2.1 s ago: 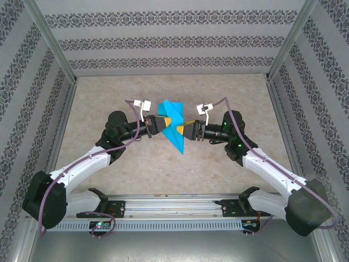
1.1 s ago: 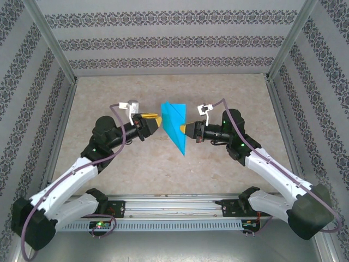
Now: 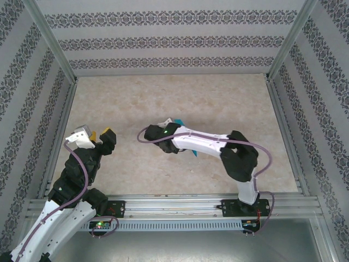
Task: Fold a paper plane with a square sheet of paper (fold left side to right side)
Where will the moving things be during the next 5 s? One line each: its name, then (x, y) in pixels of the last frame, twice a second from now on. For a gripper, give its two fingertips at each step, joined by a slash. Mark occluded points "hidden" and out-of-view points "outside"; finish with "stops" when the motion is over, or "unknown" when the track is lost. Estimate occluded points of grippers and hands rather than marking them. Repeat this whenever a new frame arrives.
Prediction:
blue folded paper: (186, 135) (183, 141) (182, 143) (182, 143) (182, 143) (182, 143) (181, 143) (180, 141) (179, 141) (178, 145) (178, 146)
robot's left gripper: (96, 132)/(110, 128) (98, 132)/(112, 128) (105, 132)/(119, 129) (118, 131)/(131, 128) (139, 136)/(151, 134) (158, 138)/(168, 136) (173, 139)/(179, 137) (177, 136)/(177, 136) (175, 134)/(175, 134) (174, 140)/(175, 140) (173, 141)/(173, 141)
robot's right gripper: (184, 136)/(185, 136) (180, 146)/(183, 143) (171, 146)/(183, 139) (182, 138)/(201, 133) (203, 137)/(221, 141) (209, 143)/(223, 151) (210, 141)/(224, 149) (208, 141)/(220, 147) (199, 138)/(207, 140) (185, 140)/(189, 139) (183, 134)/(185, 133)

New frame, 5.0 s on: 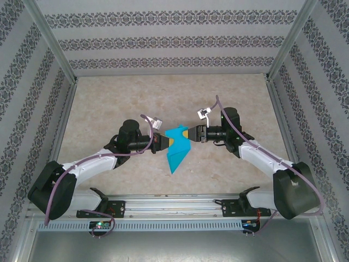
blue folded paper: (178, 146) (176, 148) (179, 151) (182, 151) stops
robot's left gripper: (173, 141)/(173, 141) (170, 140)/(173, 142) (153, 140)/(160, 143) (168, 155)/(175, 162) (181, 160)/(189, 169) (181, 160)/(188, 169) (178, 161)/(184, 170) (179, 163)/(181, 166) (178, 165)/(178, 165) (178, 164)/(179, 164) (182, 161)/(182, 161)
robot's right gripper: (183, 134)/(185, 133) (184, 133)/(185, 133) (189, 138)/(189, 138) (191, 138)/(191, 138) (192, 139)/(192, 139) (192, 140)/(192, 140) (192, 141)/(192, 141) (192, 141)/(192, 141) (192, 141)/(194, 142) (206, 134)/(212, 138) (205, 140)/(211, 144)

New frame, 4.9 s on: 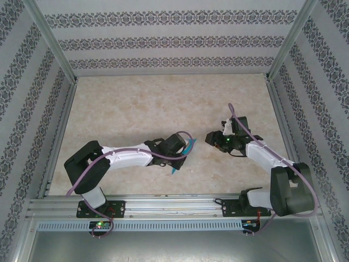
blue folded paper: (183, 152) (185, 150) (187, 148) stops
robot's left gripper: (181, 161)/(181, 161) (184, 161)/(184, 161) (184, 157)/(185, 157) (186, 157)/(186, 157) (187, 156)/(187, 156) (187, 156)/(187, 156) (187, 156)/(187, 156) (187, 155)/(187, 155) (187, 156)/(187, 155) (184, 155)/(186, 154) (182, 152)/(185, 150)
robot's right gripper: (205, 140)/(211, 144) (200, 143)/(207, 146) (194, 143)/(200, 146) (192, 145)/(198, 147) (191, 144)/(197, 147) (189, 145)/(195, 147) (188, 144)/(193, 147) stops

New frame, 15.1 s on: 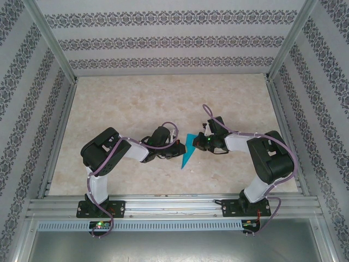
robot's left gripper: (186, 151)/(186, 151) (184, 151)/(186, 150) (181, 146)/(182, 146) (188, 154)/(189, 153) (188, 157)/(188, 156) (186, 158)/(187, 158) stops
robot's right gripper: (193, 145)/(193, 145) (193, 145)/(193, 146) (192, 145)/(193, 145) (192, 145)/(192, 146) (192, 145)/(192, 145) (192, 145)/(192, 145) (191, 145)/(191, 145) (191, 145)/(191, 145) (192, 146)/(192, 146) (190, 149)/(190, 149) (188, 150)/(188, 150)

